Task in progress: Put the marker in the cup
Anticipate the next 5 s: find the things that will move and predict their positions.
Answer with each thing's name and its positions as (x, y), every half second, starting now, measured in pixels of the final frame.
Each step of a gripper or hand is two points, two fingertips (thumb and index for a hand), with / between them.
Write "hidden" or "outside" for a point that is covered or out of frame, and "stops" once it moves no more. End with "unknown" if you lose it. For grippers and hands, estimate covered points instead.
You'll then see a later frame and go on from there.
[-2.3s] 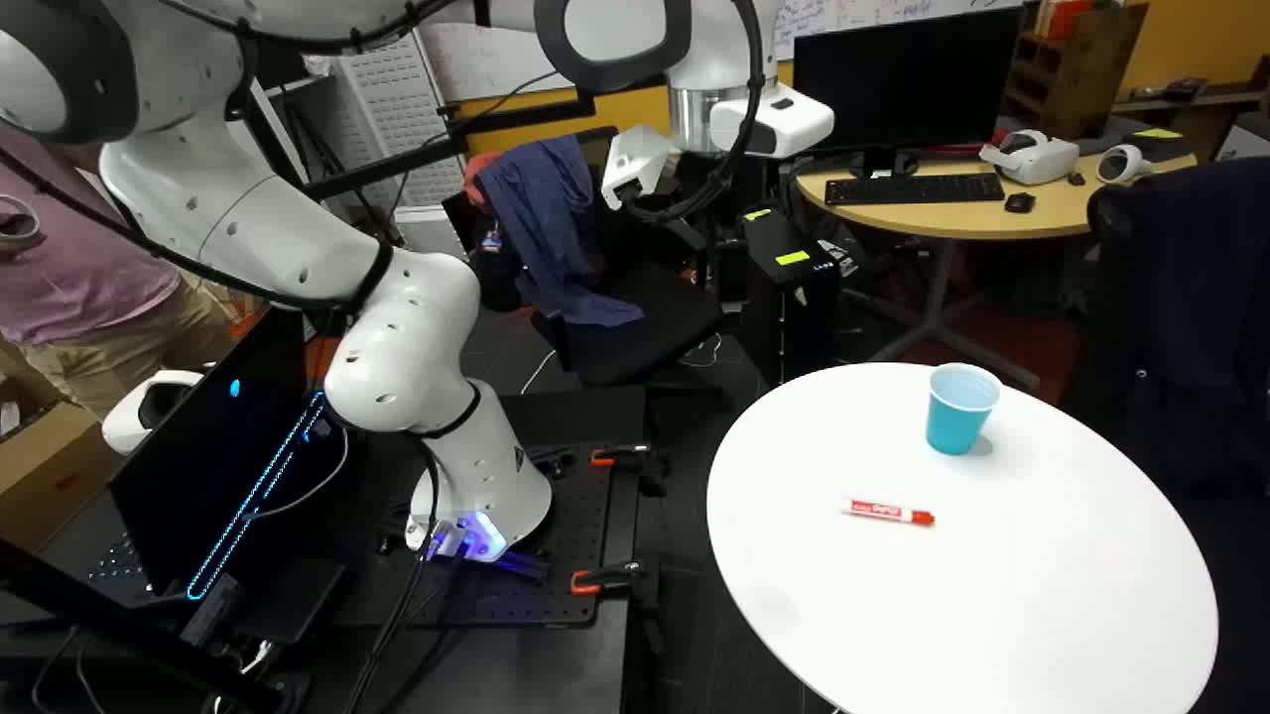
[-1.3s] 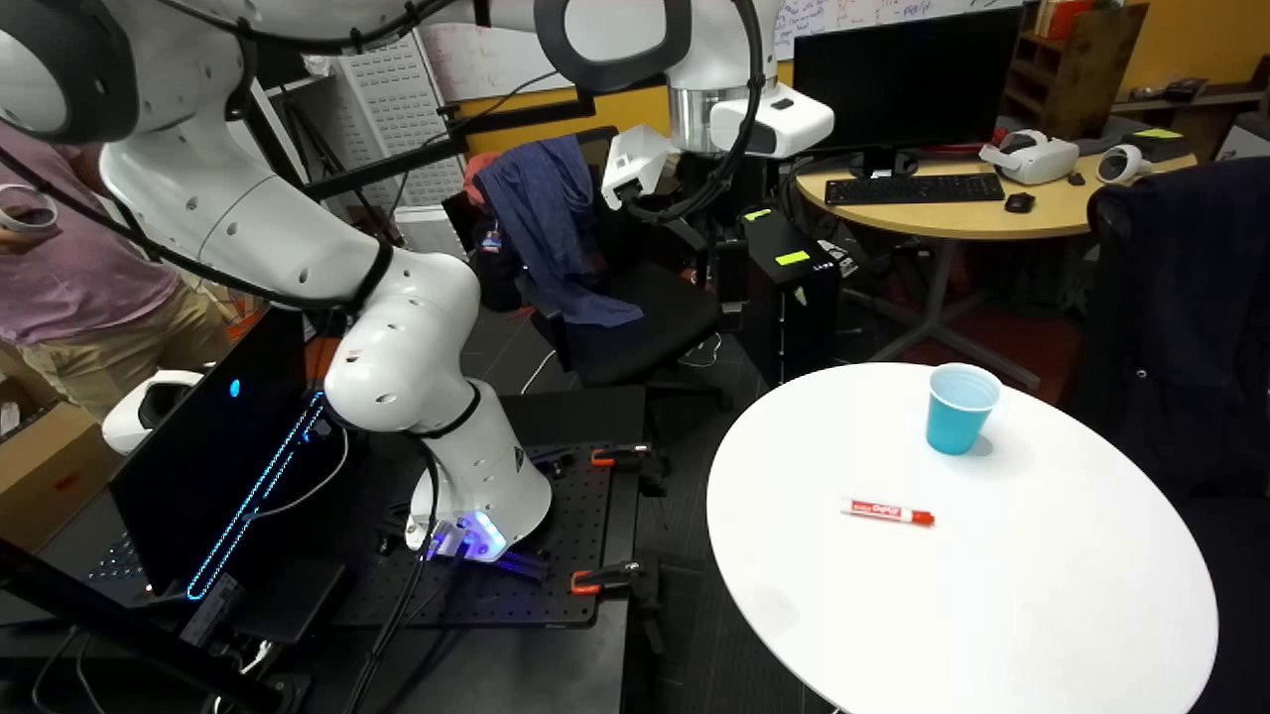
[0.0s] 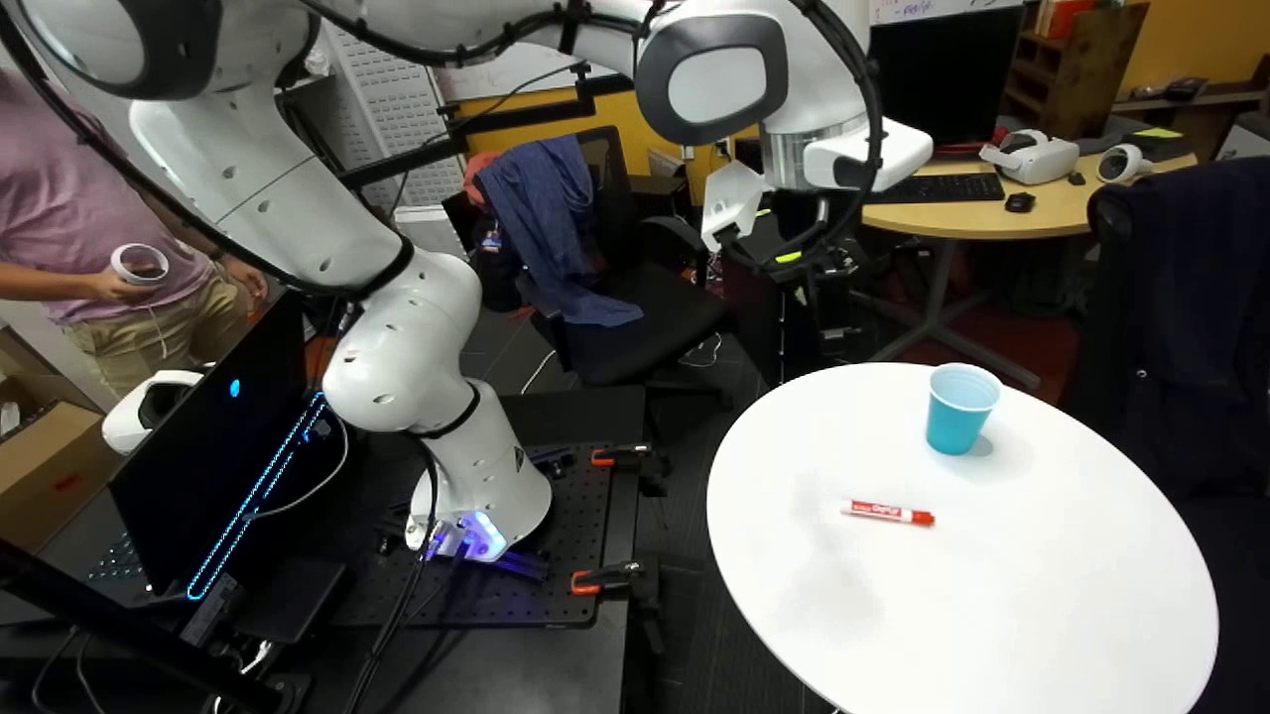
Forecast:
hand on the left: (145, 270)/(163, 288) (145, 282)/(162, 298) (145, 295)/(161, 309) (151, 303)/(167, 317) (158, 310)/(174, 324) (155, 297)/(170, 311) (157, 297)/(174, 311) (166, 305)/(184, 319) stops
gripper: (836, 349)/(822, 303) (877, 393)/(865, 344) (883, 427)/(873, 377) (879, 465)/(872, 414) (883, 486)/(877, 434) (890, 489)/(883, 437) (889, 504)/(882, 452) (900, 519)/(892, 466) (910, 530)/(901, 477) stops

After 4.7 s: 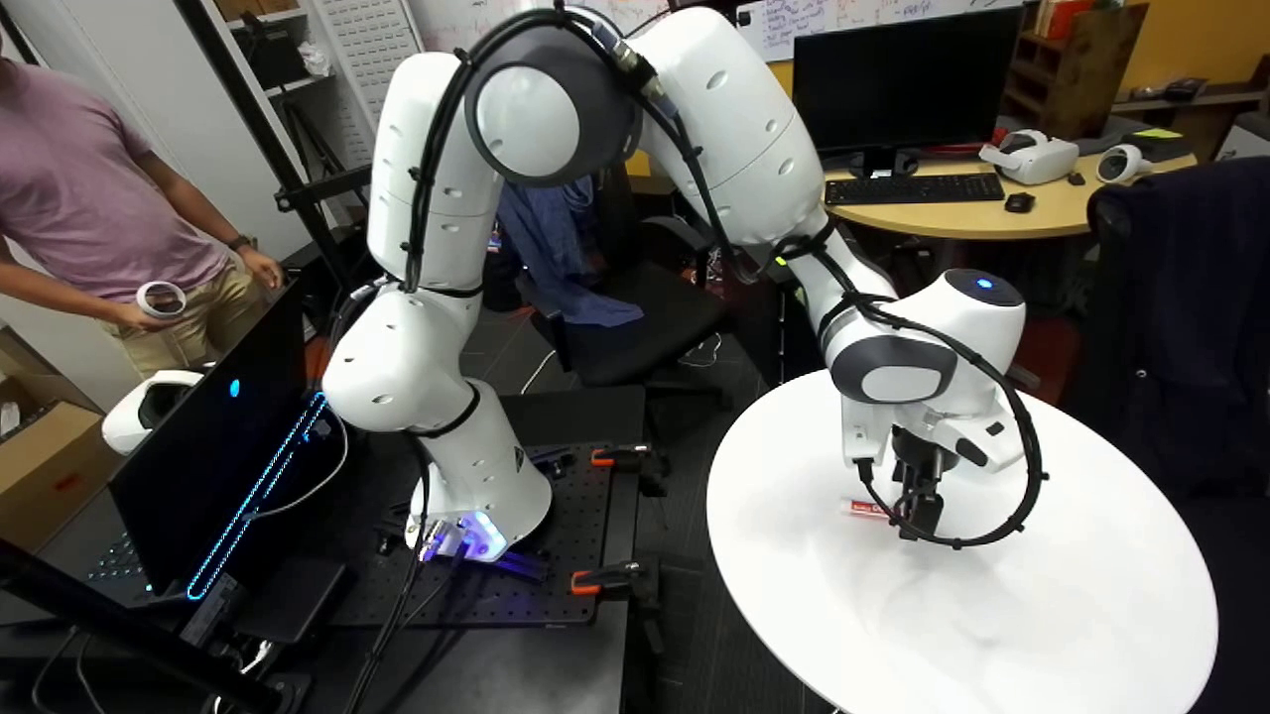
red Expo marker: (887, 512) (887, 512) (887, 512) (887, 512) (889, 524) (900, 509) (916, 470) (944, 439) (970, 405) (980, 356) (998, 343)
hand on the left: (163, 303)/(181, 319) (167, 306)/(185, 321) (171, 309)/(188, 323) (171, 309)/(188, 323) (171, 305)/(188, 319) (147, 268)/(162, 286) (147, 245)/(162, 261) (170, 230)/(187, 244) (196, 219)/(215, 228) (213, 222)/(233, 232) (226, 224)/(246, 232)
gripper: (909, 536)/(900, 484) (901, 542)/(893, 490) (897, 546)/(890, 493) (894, 541)/(889, 507) (893, 530)/(891, 519) (904, 519)/(902, 508) (923, 476)/(921, 465) (959, 447)/(958, 438) (974, 410)/(973, 405) (985, 358)/(983, 355) (1007, 342)/(1006, 339)

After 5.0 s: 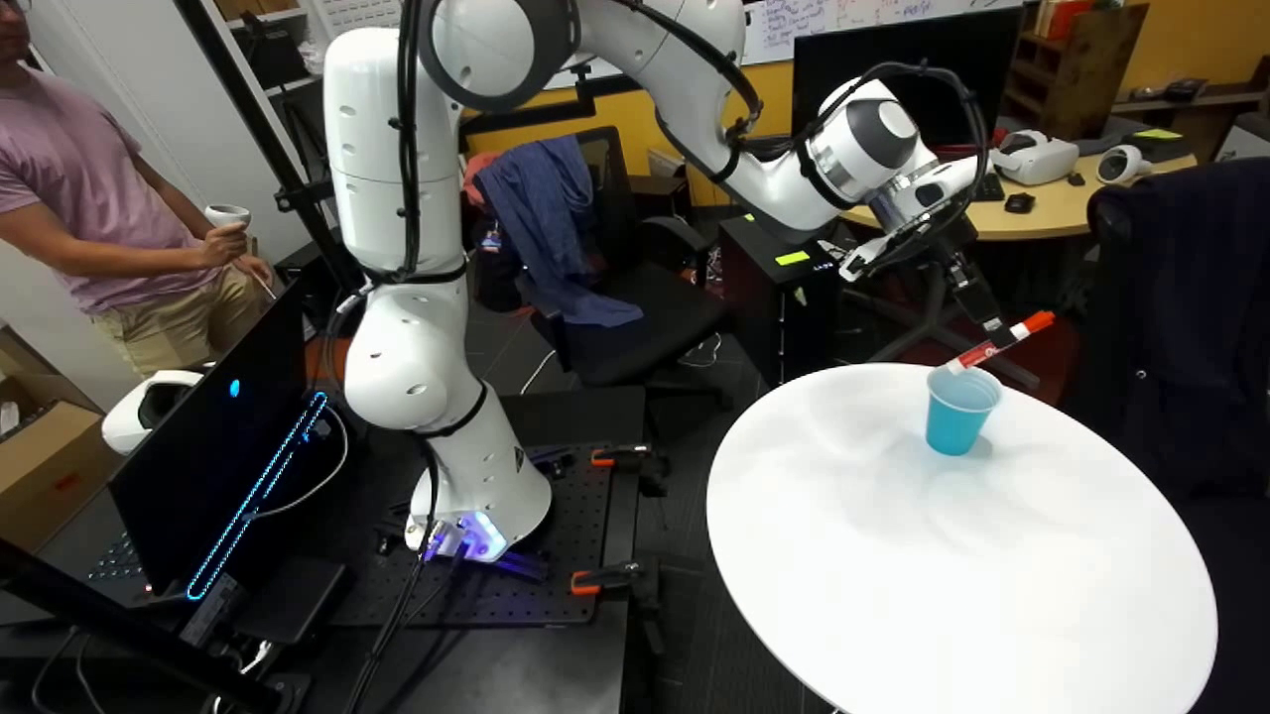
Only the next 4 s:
red Expo marker: (998, 343) (1007, 343) (1009, 347) (1010, 351) (1002, 363) (986, 383) (970, 402) stops
hand on the left: (226, 224)/(246, 232) (235, 222)/(255, 230) (229, 231)/(248, 240) (222, 240)/(240, 251) (216, 242)/(233, 253) (210, 237)/(228, 248) (205, 233)/(223, 243) (177, 227)/(196, 238) (145, 221)/(165, 233)
gripper: (1007, 342)/(1006, 339) (1014, 344)/(1012, 341) (998, 350)/(996, 347) (1006, 348)/(1003, 344) (1027, 374)/(1025, 368) (1029, 394)/(1027, 388) (1011, 401)/(1008, 390) (996, 392)/(989, 366) (985, 382)/(983, 353)

